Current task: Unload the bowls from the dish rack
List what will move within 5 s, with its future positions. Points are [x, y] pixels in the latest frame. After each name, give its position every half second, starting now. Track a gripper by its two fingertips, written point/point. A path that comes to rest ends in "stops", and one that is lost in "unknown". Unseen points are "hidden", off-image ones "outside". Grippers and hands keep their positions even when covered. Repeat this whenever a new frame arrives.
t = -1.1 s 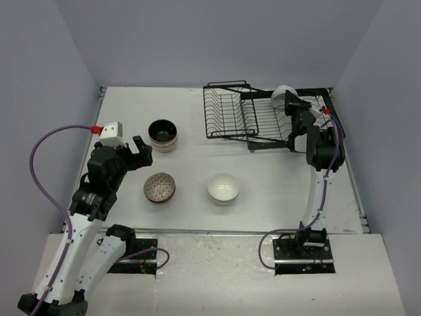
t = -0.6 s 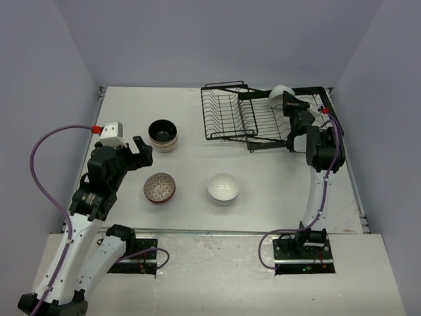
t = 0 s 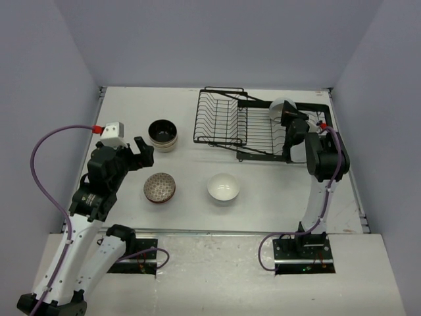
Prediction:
white bowl: [282, 110] [278, 103] [274, 102] [268, 105] [248, 110] [253, 109] [253, 109] [253, 109] [257, 110] [261, 107] [256, 127]
robot's right gripper: [285, 102]/[285, 102] [280, 93]/[280, 93] [274, 99]/[274, 99] [270, 100]/[270, 100] [275, 100]/[275, 100] [262, 84]/[271, 87] [263, 107]/[276, 111] [266, 112]/[272, 113] [270, 116]/[270, 116] [276, 110]/[276, 110] [270, 130]/[270, 130]

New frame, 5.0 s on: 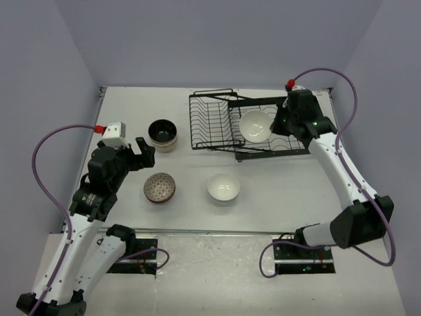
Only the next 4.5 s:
white bowl: [256, 126] [234, 165] [227, 179] [225, 184] stops
robot's left gripper: [129, 149]/[153, 147] [127, 149]/[152, 147] [127, 149]/[152, 147] [129, 150]/[153, 149] [130, 150]/[154, 149] [130, 150]/[155, 149] [118, 156]/[143, 150] [84, 161]/[112, 148] [84, 166]/[112, 154] [87, 167]/[115, 155]
robot's right gripper: [272, 128]/[272, 128] [250, 162]/[250, 162] [243, 174]/[243, 174] [240, 179]/[240, 179] [238, 179]/[238, 179] [232, 178]/[240, 177] [240, 160]/[264, 157] [298, 158]/[325, 164] [304, 166]/[331, 171] [301, 162]/[329, 167]

